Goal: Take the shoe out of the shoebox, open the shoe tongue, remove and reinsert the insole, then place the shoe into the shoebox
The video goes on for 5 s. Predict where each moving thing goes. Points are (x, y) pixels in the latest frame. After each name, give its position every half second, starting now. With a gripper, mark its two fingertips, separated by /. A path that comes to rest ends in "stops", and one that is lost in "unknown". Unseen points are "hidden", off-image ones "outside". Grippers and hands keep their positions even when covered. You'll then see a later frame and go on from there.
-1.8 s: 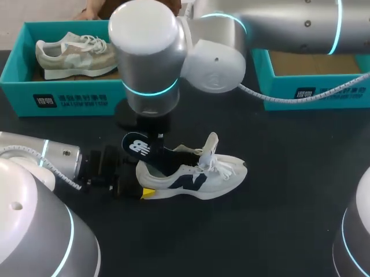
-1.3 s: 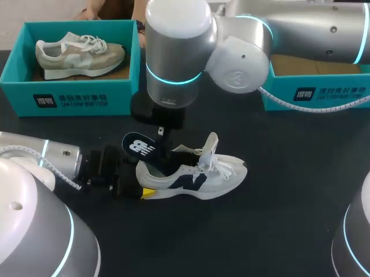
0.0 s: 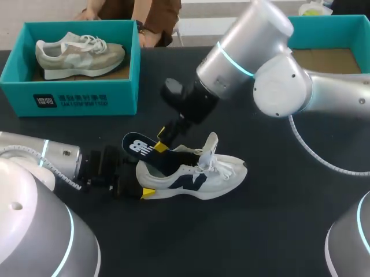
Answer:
black and blue insole: (169, 159) (169, 159) (169, 159) (168, 157) (165, 151) (162, 136) (159, 114) (160, 95) (163, 78) (167, 68) (172, 57)
robot's right gripper: (157, 152)/(160, 141) (160, 152)/(162, 144) (158, 151)/(157, 146) (152, 157)/(150, 153) (150, 154)/(150, 154) (140, 118)/(140, 118) (138, 99)/(138, 99) (143, 81)/(143, 80) (146, 54)/(147, 54) (153, 43)/(153, 43) (155, 33)/(155, 33)

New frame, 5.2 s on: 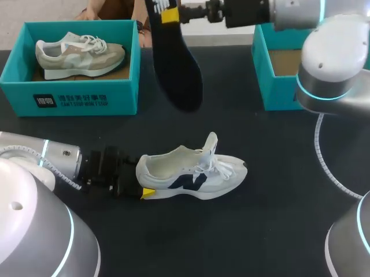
black and blue insole: (175, 50) (187, 42) (190, 61) (191, 78) (195, 89) (198, 93) stops
robot's left gripper: (155, 171)/(154, 193) (154, 171)/(154, 193) (154, 171)/(154, 193) (154, 171)/(154, 193) (154, 171)/(154, 193) (154, 171)/(154, 193) (151, 168)/(151, 194) (143, 167)/(140, 192) (140, 162)/(135, 187) (137, 157)/(132, 182) (137, 146)/(132, 171)
robot's right gripper: (162, 21)/(162, 21) (176, 6)/(176, 7) (180, 28)/(180, 28) (181, 39)/(181, 39) (185, 57)/(185, 57) (189, 57)/(189, 58) stops

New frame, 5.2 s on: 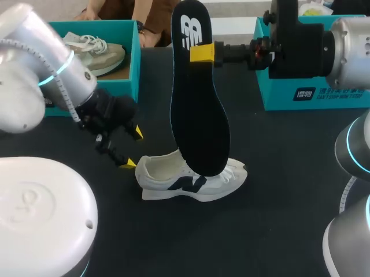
white sneaker with navy logo: (191, 175) (191, 175) (191, 175) (191, 175) (191, 175) (191, 175) (191, 175) (190, 175) (187, 165) (182, 158) (184, 152)
robot's left gripper: (139, 142)/(133, 168) (141, 138)/(133, 164) (141, 143)/(136, 168) (150, 148)/(147, 174) (157, 143)/(155, 168) (179, 137)/(180, 161) (186, 151)/(187, 170) (186, 163)/(186, 165) (185, 158)/(185, 159) (185, 151)/(184, 151) (187, 149)/(186, 149)

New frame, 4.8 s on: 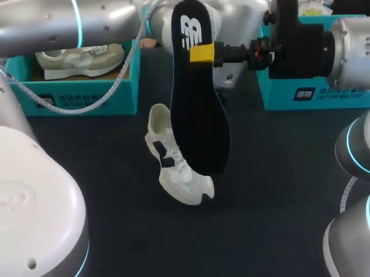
white sneaker with navy logo: (179, 155) (190, 148) (193, 168) (187, 176) stops
black and blue insole: (199, 92) (199, 92) (199, 92) (199, 92) (199, 92) (199, 92) (199, 92) (221, 91) (272, 85) (266, 88) (243, 89)
robot's left gripper: (185, 151)/(184, 151) (197, 146)/(196, 146) (202, 163)/(200, 163) (195, 173)/(194, 173) (212, 165)/(191, 163) (220, 130)/(188, 133) (205, 118)/(171, 123) (203, 110)/(171, 121) (192, 83)/(163, 102) (181, 65)/(161, 93) (189, 62)/(184, 92)
robot's right gripper: (190, 58)/(190, 58) (190, 58)/(190, 58) (190, 58)/(190, 58) (190, 58)/(190, 58) (190, 58)/(190, 58) (190, 58)/(190, 58) (190, 58)/(190, 58) (216, 52)/(216, 53) (270, 48)/(270, 49) (264, 55)/(264, 56) (234, 59)/(234, 60)

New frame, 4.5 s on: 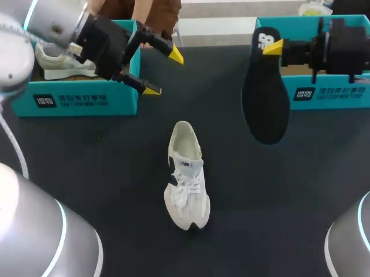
black and blue insole: (266, 88) (243, 89) (220, 89) (210, 90) (203, 90) (197, 87) (180, 87) (172, 89) (171, 90) (169, 93) (170, 83)
robot's left gripper: (181, 65)/(161, 93) (189, 62)/(184, 92) (190, 68)/(195, 97) (198, 74)/(200, 101) (206, 85)/(206, 93) (199, 86)/(199, 88) (183, 84)/(183, 86) (174, 85)/(174, 87) (173, 86)/(173, 88) stops
robot's right gripper: (264, 55)/(264, 56) (234, 59)/(234, 60) (215, 60)/(215, 61) (206, 60)/(206, 61) (200, 62)/(201, 63) (199, 60)/(200, 73) (219, 65)/(222, 92) (252, 65)/(251, 92) stops

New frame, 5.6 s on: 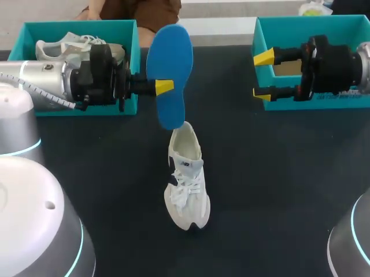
black and blue insole: (170, 75) (170, 77) (172, 88) (180, 104) (187, 106) (188, 107) stops
robot's left gripper: (173, 83)/(173, 85) (173, 83)/(173, 83) (175, 84)/(175, 84) (182, 93)/(182, 91) (188, 96)/(188, 94) (191, 96)/(191, 94) stops
robot's right gripper: (254, 66)/(253, 93) (254, 66)/(253, 93) (254, 66)/(253, 93) (254, 66)/(253, 93) (250, 70)/(252, 97) (219, 66)/(238, 92) (212, 66)/(242, 87) (203, 73)/(238, 85) (186, 74)/(224, 77) (166, 76)/(205, 75) (162, 79)/(202, 76)

